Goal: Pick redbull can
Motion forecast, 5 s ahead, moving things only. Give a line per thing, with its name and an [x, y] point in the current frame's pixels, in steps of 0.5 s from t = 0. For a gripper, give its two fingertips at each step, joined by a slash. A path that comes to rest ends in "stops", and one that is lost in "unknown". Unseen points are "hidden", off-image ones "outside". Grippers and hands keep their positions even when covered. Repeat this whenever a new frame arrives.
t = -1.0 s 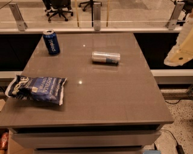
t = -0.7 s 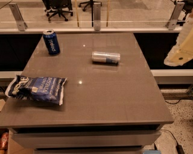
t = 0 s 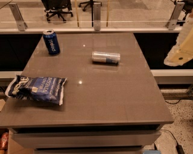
robot gripper: [168, 63]/[176, 0] [163, 66]/[170, 2] [159, 70]/[163, 5] [152, 72]/[154, 9] [141, 72]/[139, 18] [132, 71]/[130, 23] [126, 72]/[122, 30] [122, 72]/[118, 33] [118, 72]/[114, 36] [114, 74]/[110, 40] [109, 75]/[106, 43]

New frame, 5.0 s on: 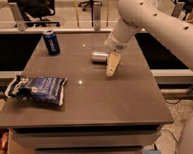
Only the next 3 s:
silver Red Bull can: [106, 57] [106, 58] [107, 62] [107, 58] [106, 55] [108, 46] [109, 38]
robot gripper: [109, 75]/[106, 43] [105, 74]/[103, 51] [104, 72]/[103, 56] [103, 65]/[103, 54] [103, 62]/[103, 52] [104, 54]/[104, 43] [105, 45]/[105, 34]

